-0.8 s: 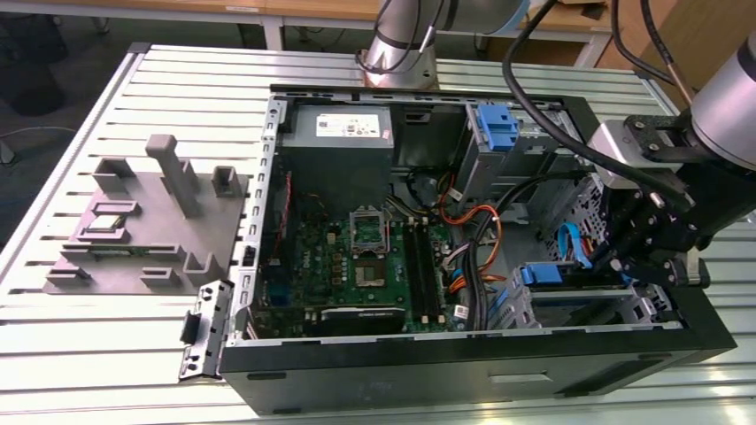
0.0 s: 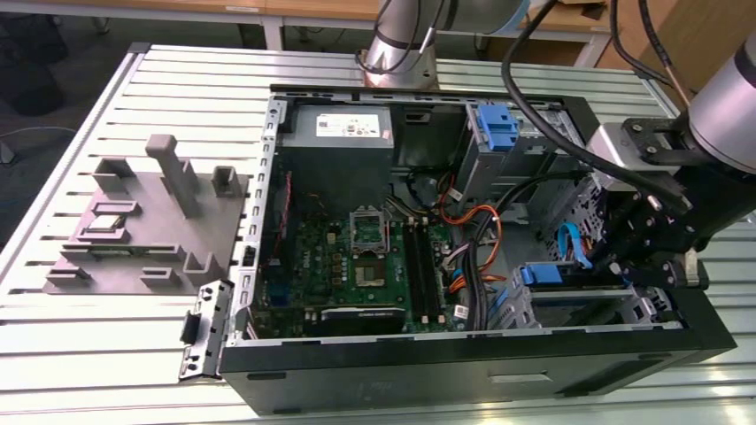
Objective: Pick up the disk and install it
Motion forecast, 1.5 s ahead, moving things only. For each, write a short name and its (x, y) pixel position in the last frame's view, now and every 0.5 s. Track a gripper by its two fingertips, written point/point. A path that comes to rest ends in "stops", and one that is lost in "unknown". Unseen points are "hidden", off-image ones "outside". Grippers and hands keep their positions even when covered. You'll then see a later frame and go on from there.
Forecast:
gripper: (597, 263)/(600, 269) (597, 259)/(602, 271) (604, 252)/(610, 265) (609, 247)/(615, 260)

